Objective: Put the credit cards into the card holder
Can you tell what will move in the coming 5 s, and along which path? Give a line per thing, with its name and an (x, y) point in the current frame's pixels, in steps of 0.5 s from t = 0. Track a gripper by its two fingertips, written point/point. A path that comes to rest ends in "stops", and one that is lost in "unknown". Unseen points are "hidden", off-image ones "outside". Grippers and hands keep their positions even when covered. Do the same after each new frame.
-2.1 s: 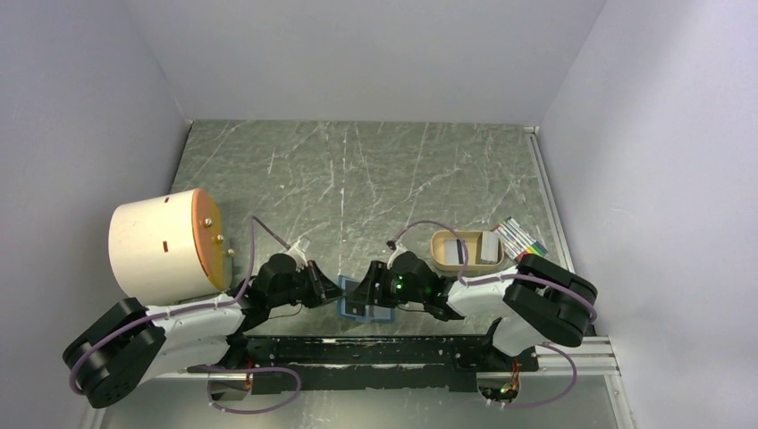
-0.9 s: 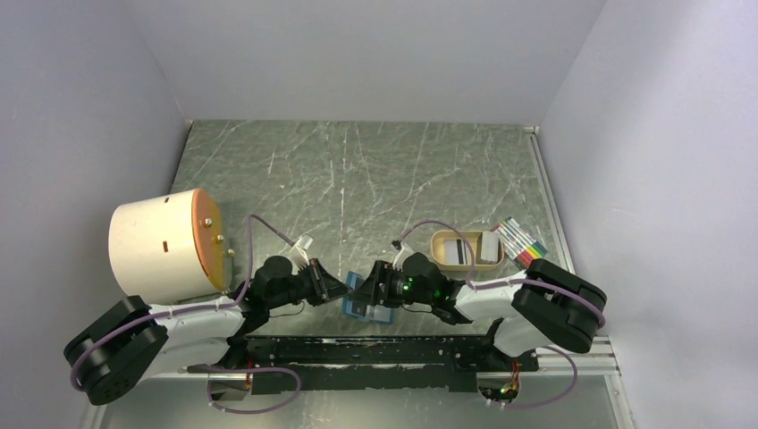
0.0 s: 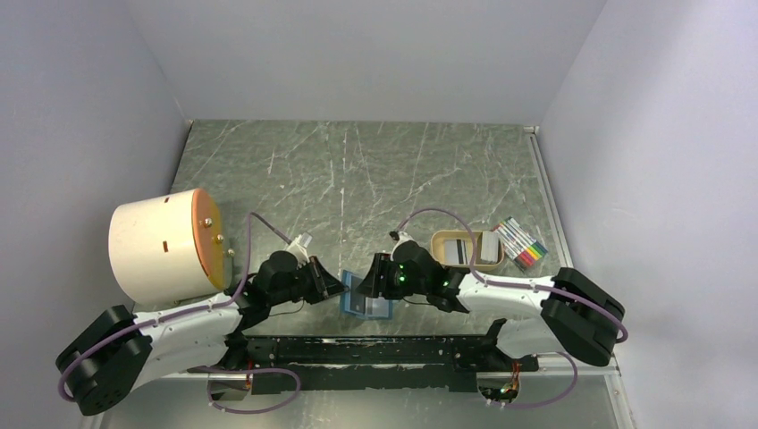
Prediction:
robot's right gripper: (357, 290)/(370, 291) (344, 293)/(361, 295) (343, 296)/(356, 299) (352, 298)/(359, 301) (354, 293)/(362, 296) (362, 290)/(368, 291) (362, 291)/(367, 292) (363, 289)/(369, 290) (375, 282)/(384, 282) (390, 253)/(408, 254) (440, 229)/(467, 231)

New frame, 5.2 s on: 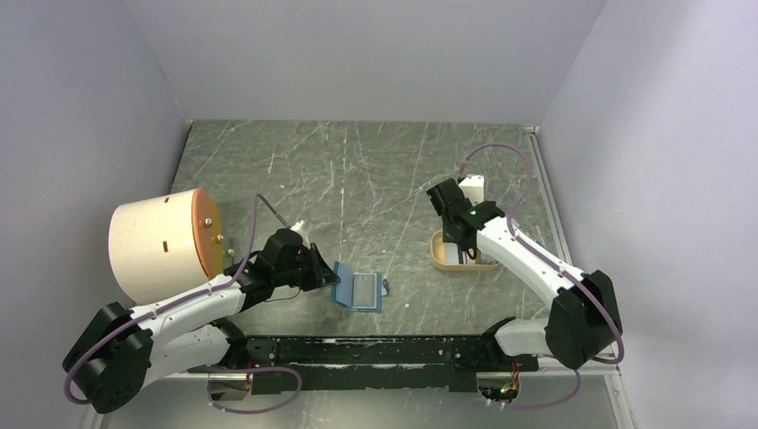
robot's right gripper: (460, 234)/(487, 236) (472, 243)/(497, 241) (477, 241)/(501, 239) (482, 245)/(503, 242) (483, 244)/(498, 242) (484, 238)/(494, 237) (478, 245)/(499, 242) (483, 247)/(497, 245) (486, 245)/(493, 243) stops

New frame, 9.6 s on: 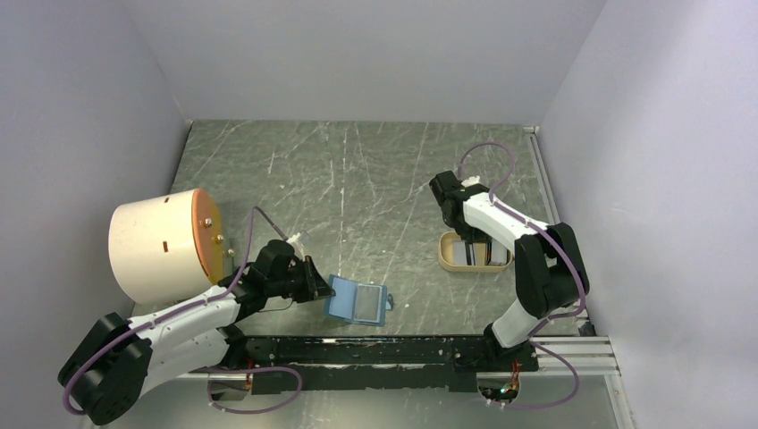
black credit card: (470, 252) (470, 252) (470, 252) (457, 241) (420, 246) (379, 279) (367, 288) (365, 292) (364, 294) stops
robot's right gripper: (488, 239)/(491, 239) (489, 239)/(493, 239) (490, 239)/(493, 239) (476, 240)/(476, 240) (425, 237)/(425, 237) (382, 281)/(382, 281) (368, 282)/(368, 282) (368, 286)/(368, 286) (367, 288)/(367, 288) (366, 291)/(366, 291) (364, 294)/(364, 294)

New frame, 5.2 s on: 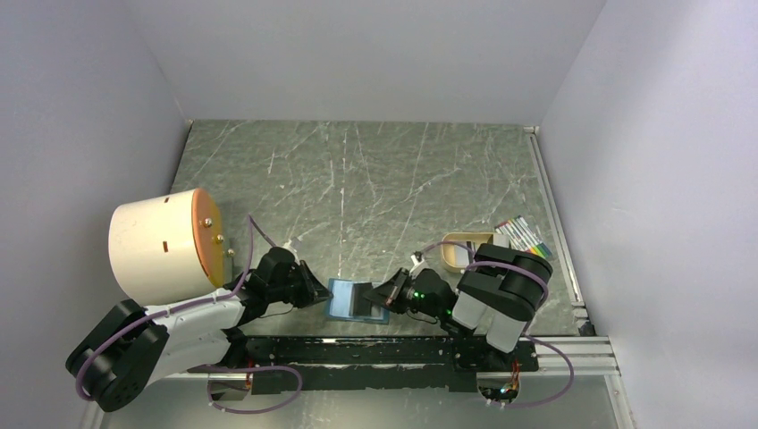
black credit card: (361, 300) (367, 300) (369, 299) (370, 300) (370, 300) (363, 299) (350, 298) (345, 297) (342, 292) (340, 290) (352, 291)
robot's left gripper: (331, 294)/(331, 293) (332, 293)/(332, 293) (332, 292)/(333, 292) (332, 292)/(333, 292) (333, 293)/(333, 293) (333, 293)/(333, 293) (332, 293)/(332, 293) (331, 293)/(332, 293) (329, 285)/(329, 285) (325, 286)/(325, 286) (338, 280)/(342, 278)
robot's right gripper: (364, 295)/(364, 295) (356, 289)/(363, 293) (358, 288)/(368, 292) (360, 288)/(374, 292) (351, 289)/(365, 292) (358, 294)/(375, 296) (339, 298)/(355, 299) (344, 297)/(361, 297) (370, 287)/(387, 286) (373, 286)/(390, 283) (385, 284)/(386, 284)

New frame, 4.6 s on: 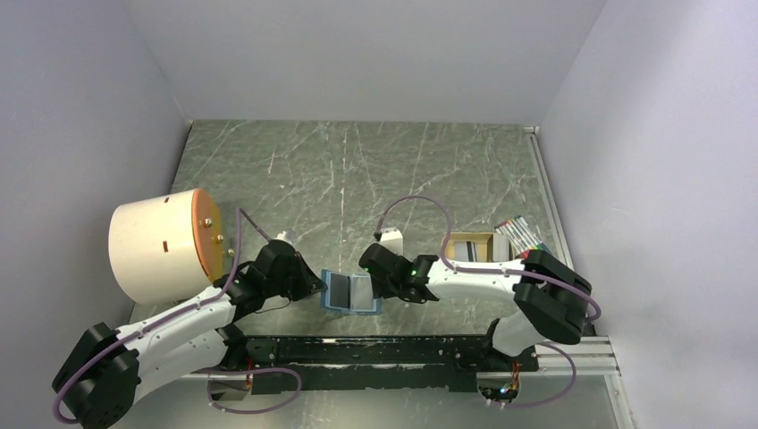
blue card holder: (352, 292) (363, 293) (366, 292) (368, 292) (374, 293) stops
black credit card: (340, 290) (356, 291) hidden hidden hidden hidden hidden hidden hidden hidden hidden
robot's left gripper: (325, 285)/(326, 285) (349, 283)/(354, 281) (362, 281)/(369, 279) (357, 281)/(359, 281) (365, 279)/(368, 279) (368, 288)/(372, 287) stops
robot's right gripper: (376, 287)/(388, 285) (386, 286)/(386, 286) (385, 278)/(385, 278) (384, 279)/(386, 279) (390, 276)/(392, 275) (389, 281)/(395, 281) (389, 284)/(395, 284) (392, 281)/(392, 281) (387, 284)/(387, 284) (382, 286)/(382, 286) (382, 287)/(382, 287)

